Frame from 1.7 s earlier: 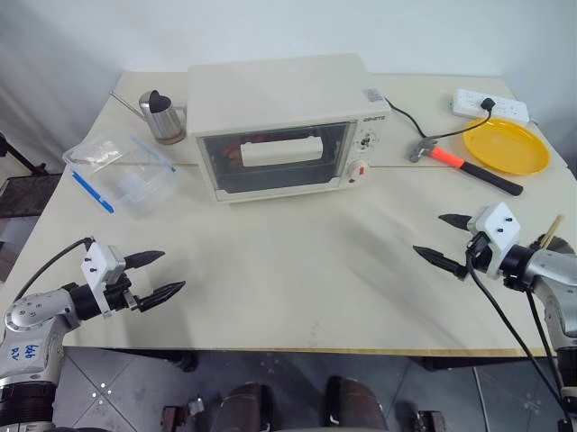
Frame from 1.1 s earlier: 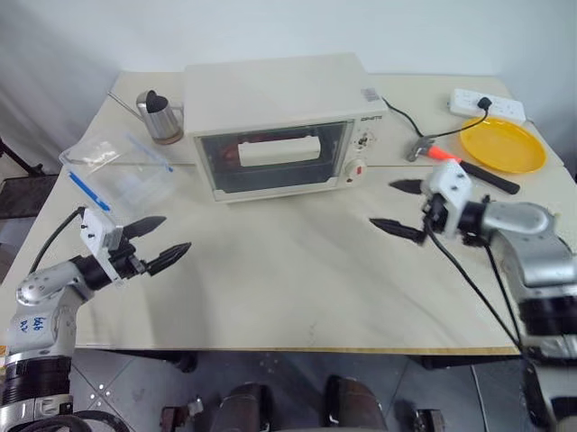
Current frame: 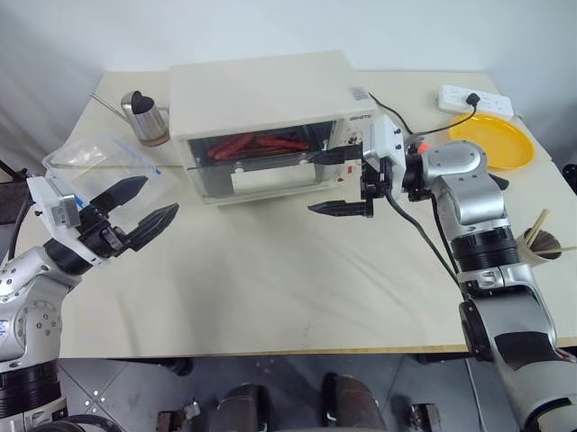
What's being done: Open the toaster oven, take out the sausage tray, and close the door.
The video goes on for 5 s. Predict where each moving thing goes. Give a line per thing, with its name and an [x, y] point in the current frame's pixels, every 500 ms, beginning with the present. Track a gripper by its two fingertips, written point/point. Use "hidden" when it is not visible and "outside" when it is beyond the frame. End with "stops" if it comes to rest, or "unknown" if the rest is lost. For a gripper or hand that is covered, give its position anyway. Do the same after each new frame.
glass toaster oven door: [265, 176] [267, 183] [262, 187] [263, 186] [273, 185] [281, 184] [283, 191] [285, 211] [284, 229] [274, 232] [275, 232]
metal baking tray: [257, 147] [259, 152] [254, 151] [254, 149] [262, 148] [268, 146] [270, 145] [269, 145] [264, 146] [252, 148] [254, 148]
wrinkled red sausage: [282, 142] [284, 148] [279, 146] [279, 143] [287, 143] [293, 142] [295, 141] [293, 141] [288, 141] [275, 142] [276, 143]
left gripper: [148, 177]/[179, 204] [166, 172]/[180, 184] [187, 168]/[190, 172] [203, 166]/[205, 170] [216, 168]/[217, 171] [229, 169]/[231, 172] [241, 176]/[243, 180] [241, 198]/[243, 202] [237, 212]/[238, 216] [209, 194]/[223, 203] [163, 195]/[201, 211]
right gripper: [307, 159]/[307, 208] [310, 170]/[309, 218] [306, 173]/[305, 221] [307, 171]/[307, 219] [317, 171]/[316, 219] [329, 170]/[327, 218] [363, 181]/[364, 231] [345, 170]/[342, 221] [313, 156]/[304, 203] [280, 159]/[272, 190] [264, 161]/[260, 183]

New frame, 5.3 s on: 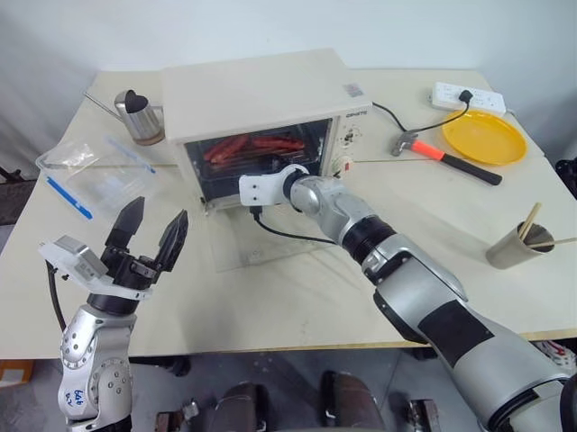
metal baking tray: [255, 148] [257, 148] [257, 156] [265, 172] [270, 182] [272, 182] [272, 203] [258, 215] [258, 215] [253, 225] [253, 227]
red sausage: [222, 147] [224, 146] [222, 153] [228, 168] [231, 178] [232, 179] [231, 207] [217, 221] [219, 221] [216, 233] [218, 237]
red sausage: [229, 149] [231, 149] [230, 157] [236, 172] [241, 181] [243, 183] [243, 208] [232, 221] [233, 221] [230, 233] [231, 236]
wrinkled red sausage: [279, 143] [280, 142] [281, 150] [288, 164] [295, 171] [298, 170] [299, 188] [290, 192] [288, 192] [284, 200] [285, 202]
left gripper: [142, 196]/[185, 210] [162, 189]/[201, 205] [181, 174]/[215, 188] [181, 170]/[214, 187] [174, 180]/[207, 198] [165, 196]/[196, 220] [175, 228]/[199, 246] [183, 231]/[191, 242] [203, 271]/[205, 274] [195, 238]/[196, 256] [200, 230]/[200, 241]
right gripper: [263, 156]/[261, 175] [264, 156]/[264, 161] [266, 165]/[266, 169] [272, 181]/[272, 186] [278, 191]/[279, 196] [282, 192]/[283, 196] [286, 212]/[287, 216] [280, 221]/[281, 226] [279, 220]/[280, 224] [276, 228]/[277, 232] [277, 230]/[278, 234]

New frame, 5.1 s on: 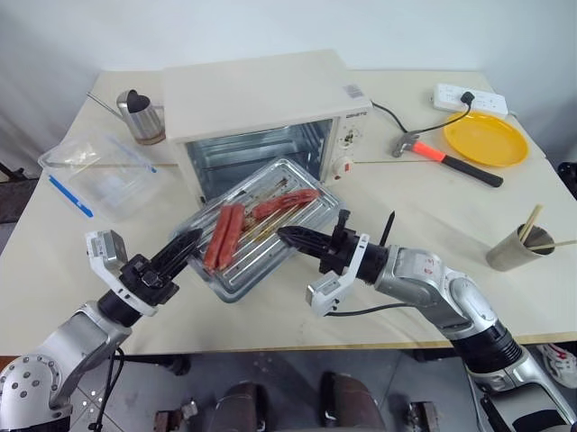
glass toaster oven door: [277, 231] [277, 231] [277, 231] [277, 231] [277, 231] [277, 231] [276, 231] [278, 231] [277, 232] [270, 209] [264, 170]
metal baking tray: [253, 227] [259, 237] [259, 251] [259, 250] [259, 247] [255, 253] [239, 259] [181, 277] [139, 296] [131, 300] [137, 306]
red sausage: [218, 237] [223, 248] [226, 258] [225, 258] [224, 259] [222, 267] [210, 280] [158, 310] [120, 335] [114, 340] [120, 346]
red sausage: [232, 236] [236, 247] [239, 257] [237, 257] [237, 258] [235, 265] [223, 276] [171, 302] [132, 324] [124, 329] [130, 334]
wrinkled red sausage: [285, 203] [286, 212] [287, 226] [286, 226] [286, 233] [288, 253] [261, 238] [207, 250] [167, 262] [160, 264] [168, 268]
left gripper: [202, 229]/[201, 239] [208, 244]/[209, 250] [212, 252]/[212, 258] [210, 252]/[211, 258] [209, 257]/[210, 262] [208, 265]/[209, 271] [194, 283]/[197, 288] [142, 319]/[146, 323] [104, 347]/[108, 350] [98, 353]/[102, 356] [104, 357]/[109, 360]
right gripper: [278, 230]/[279, 234] [279, 240]/[280, 244] [280, 252]/[281, 256] [278, 247]/[281, 260] [274, 228]/[286, 279] [292, 231]/[299, 283] [328, 214]/[334, 265] [349, 220]/[353, 261] [352, 231]/[354, 248] [343, 208]/[343, 211] [330, 159]/[330, 163]

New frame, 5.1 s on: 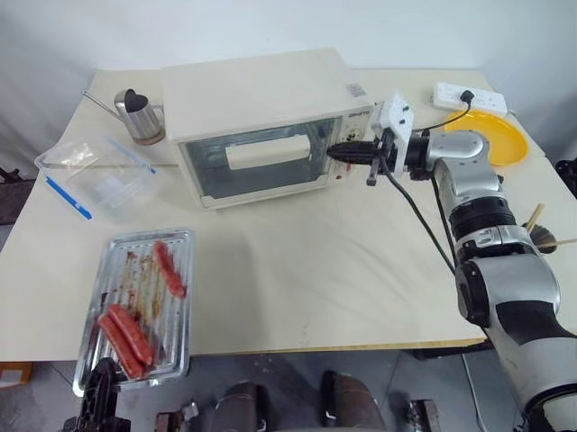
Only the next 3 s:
glass toaster oven door: [262, 162] [265, 162] [267, 161] [265, 159] [261, 159] [257, 159] [247, 159]
metal baking tray: [138, 307] [226, 289] [260, 277] [307, 270] [305, 271] [303, 273] [297, 274]
red sausage: [121, 347] [198, 313] [224, 286] [270, 260] [268, 261] [266, 262] [261, 264]
red sausage: [132, 335] [210, 308] [236, 286] [279, 265] [276, 266] [274, 267] [269, 269]
wrinkled red sausage: [170, 269] [244, 266] [296, 266] [340, 282] [336, 284] [332, 286] [325, 287]
left gripper: [105, 358]/[110, 361] [182, 315]/[185, 319] [211, 282]/[213, 286] [262, 248]/[261, 252] [232, 239]/[236, 254] [202, 229]/[211, 256] [186, 246]/[189, 285]
right gripper: [327, 149]/[327, 153] [343, 183]/[343, 192] [361, 185]/[362, 223] [386, 184]/[380, 226] [389, 198]/[386, 239] [393, 213]/[393, 253] [402, 220]/[403, 259]

